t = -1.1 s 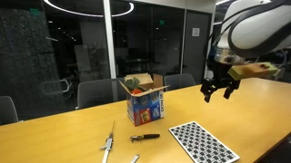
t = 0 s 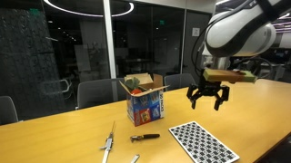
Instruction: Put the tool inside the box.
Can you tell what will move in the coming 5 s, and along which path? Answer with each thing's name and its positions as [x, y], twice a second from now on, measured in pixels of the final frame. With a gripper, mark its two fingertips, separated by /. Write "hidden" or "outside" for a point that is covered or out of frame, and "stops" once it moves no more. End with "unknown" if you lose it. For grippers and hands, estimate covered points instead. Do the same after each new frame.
black-handled ratchet wrench: [145, 137] [145, 137] [145, 137] [145, 137] [145, 137] [145, 137] [148, 140] [150, 140] [155, 120] [159, 99] [161, 81]
gripper: [216, 109]/[195, 108] [188, 121]/[168, 117] [166, 127]/[151, 122] [154, 131]/[145, 126] [150, 133]/[142, 129] [149, 141]/[142, 138] [150, 144]/[144, 141] [151, 145]/[147, 144] [156, 136]/[152, 136] [161, 111]/[156, 110] [168, 76]/[163, 76]

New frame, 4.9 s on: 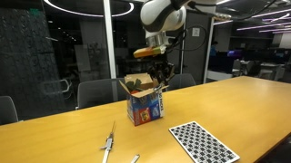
black-handled ratchet wrench: [162, 84] [158, 73] [152, 74] [149, 87] [148, 88] [149, 90] stops
gripper: [166, 86]/[161, 86] [166, 57]/[160, 57] [155, 75]/[150, 75] [152, 88]/[148, 89] [151, 88]/[147, 88] [154, 90]/[147, 91] [157, 90]/[144, 91] [157, 80]/[144, 81] [168, 60]/[154, 64] [168, 41]/[153, 44] [167, 41]/[152, 44]

